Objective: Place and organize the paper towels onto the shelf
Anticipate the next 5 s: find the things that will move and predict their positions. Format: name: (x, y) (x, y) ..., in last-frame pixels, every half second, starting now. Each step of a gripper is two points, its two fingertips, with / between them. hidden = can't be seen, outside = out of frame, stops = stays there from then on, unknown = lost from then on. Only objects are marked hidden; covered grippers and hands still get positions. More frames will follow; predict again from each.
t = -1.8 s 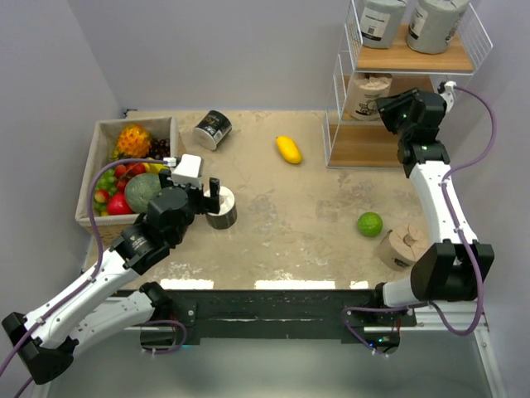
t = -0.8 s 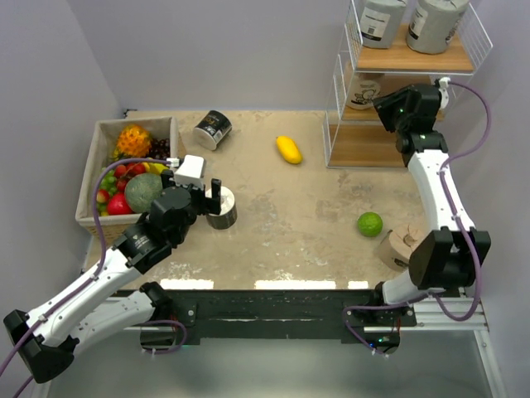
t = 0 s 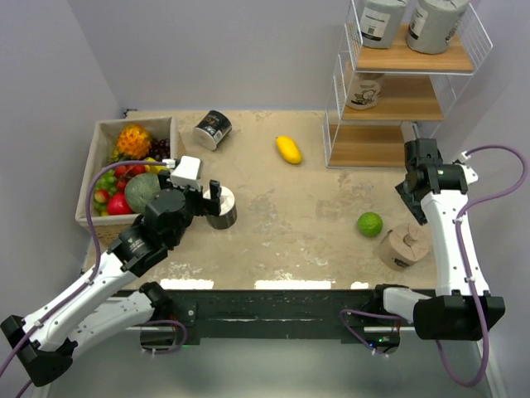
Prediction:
brown-wrapped paper roll with white label: (403, 246) (403, 246) (403, 246) (403, 246) (403, 246) (404, 247) (400, 230) (353, 200) (305, 180) (297, 174) (294, 177)
robot's left gripper: (188, 181)/(220, 188) (189, 181)/(221, 188) (191, 182)/(223, 189) (195, 186)/(225, 193) (195, 188)/(226, 196) (193, 187)/(224, 194) (194, 186)/(225, 194) (226, 183)/(254, 193) (249, 180)/(268, 188) (267, 173)/(279, 183) (272, 178)/(279, 187)
robot's right gripper: (409, 198)/(423, 218) (408, 216)/(422, 235) (408, 223)/(419, 243) (402, 224)/(414, 246) (399, 222)/(408, 240) (403, 229)/(407, 238) (412, 212)/(417, 221) (352, 177)/(359, 183) (311, 166)/(313, 166) (311, 170)/(310, 169) (307, 174)/(306, 174)

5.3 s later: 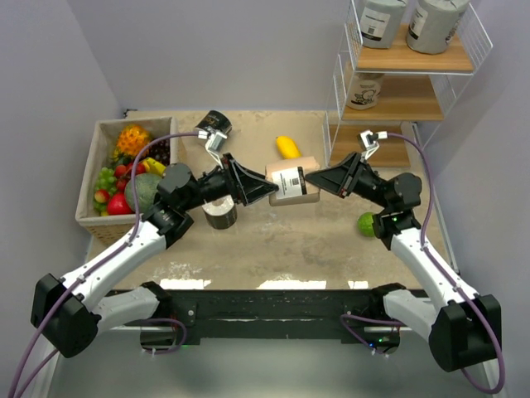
brown-wrapped paper roll with white label: (292, 181) (283, 190) (273, 206) (270, 223) (269, 222) (269, 222) (269, 222) (270, 222) (273, 218) (303, 196) (358, 166)
robot's left gripper: (272, 181)/(278, 187) (271, 185)/(275, 189) (264, 200)/(271, 202) (264, 193)/(284, 200) (226, 172)/(253, 184) (203, 182)/(232, 195) (200, 179)/(230, 192) (197, 179)/(227, 190) stops
robot's right gripper: (305, 177)/(305, 177) (302, 186)/(305, 189) (329, 175)/(345, 184) (335, 180)/(355, 189) (298, 200)/(319, 205) (270, 206)/(294, 209) (271, 215)/(294, 216) (272, 214)/(287, 216) (280, 211)/(289, 212) (314, 189)/(322, 191) (366, 166)/(374, 171)

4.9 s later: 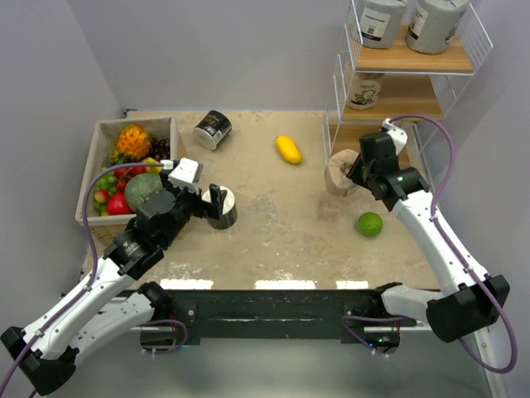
brown-wrapped paper roll with white label: (344, 173) (395, 141) (410, 113) (411, 99) (408, 97) (404, 92) stops
robot's left gripper: (195, 180)/(225, 190) (192, 179)/(223, 189) (191, 179)/(222, 189) (191, 179)/(222, 189) (191, 179)/(222, 189) (191, 179)/(222, 189) (191, 179)/(222, 189) (192, 180)/(223, 189) (186, 179)/(218, 186) (216, 193)/(241, 204) (223, 201)/(243, 213)
robot's right gripper: (354, 171)/(362, 175) (416, 139)/(423, 145) (423, 117)/(429, 124) (427, 101)/(431, 108) (426, 95)/(431, 104) (431, 81)/(438, 94) (424, 93)/(431, 106) (334, 150)/(347, 158) (272, 176)/(289, 181) (300, 172)/(318, 178) (316, 173)/(335, 178)

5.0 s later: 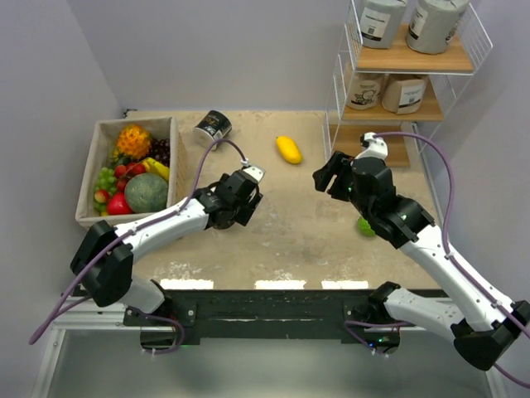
black-wrapped paper roll: (220, 207) (220, 207) (238, 207) (255, 197) (272, 184) (278, 184) (279, 184) (282, 183) (321, 188) (348, 191) (348, 193)
robot's left gripper: (223, 201)/(243, 213) (225, 204)/(236, 210) (238, 201)/(248, 205) (249, 189)/(258, 189) (262, 176)/(269, 174) (267, 177)/(271, 174) (268, 178)/(271, 175) (263, 179)/(270, 176) (245, 180)/(262, 176) (197, 178)/(225, 179) (180, 181)/(210, 181)
robot's right gripper: (315, 173)/(335, 179) (316, 175)/(336, 180) (323, 177)/(341, 181) (302, 196)/(314, 199) (298, 192)/(303, 194) (300, 187)/(301, 189) (291, 186)/(291, 187) (289, 183)/(291, 183) (310, 180)/(318, 181) (339, 187)/(349, 189) (336, 180)/(354, 182)

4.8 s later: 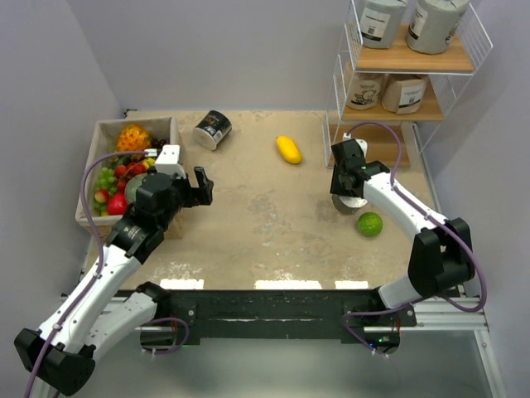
black-wrapped paper roll: (349, 193) (348, 192) (348, 192) (348, 192) (348, 192) (355, 185) (369, 171) (382, 155) (388, 145) stops
robot's right gripper: (338, 190)/(348, 191) (354, 168)/(375, 174) (363, 178)/(379, 189) (356, 180)/(370, 191) (353, 185)/(365, 193) (358, 184)/(366, 190) (380, 166)/(386, 174) (391, 156)/(394, 165) (397, 145)/(399, 155) (398, 142)/(401, 154) (404, 135)/(407, 147)

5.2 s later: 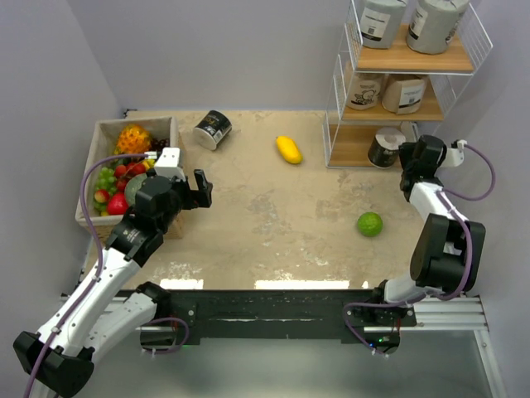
black-wrapped paper roll: (212, 130) (212, 130) (212, 130) (212, 130) hidden hidden hidden (212, 131) (213, 132) (233, 134) (254, 135)
robot's left gripper: (181, 183)/(211, 184) (180, 182)/(210, 184) (181, 183)/(211, 185) (178, 182)/(209, 183) (187, 129)/(218, 128) (206, 135)/(232, 130) (206, 120)/(230, 115) (203, 111)/(227, 110) (207, 121)/(230, 122) (225, 159)/(251, 164) (223, 141)/(245, 143)
robot's right gripper: (405, 144)/(406, 151) (381, 163)/(382, 169) (383, 149)/(384, 155) (384, 151)/(387, 158) (368, 155)/(379, 163) (356, 164)/(370, 170) (353, 165)/(367, 171) (353, 163)/(366, 169) (352, 164)/(365, 170) (354, 163)/(368, 169) (356, 167)/(371, 171)

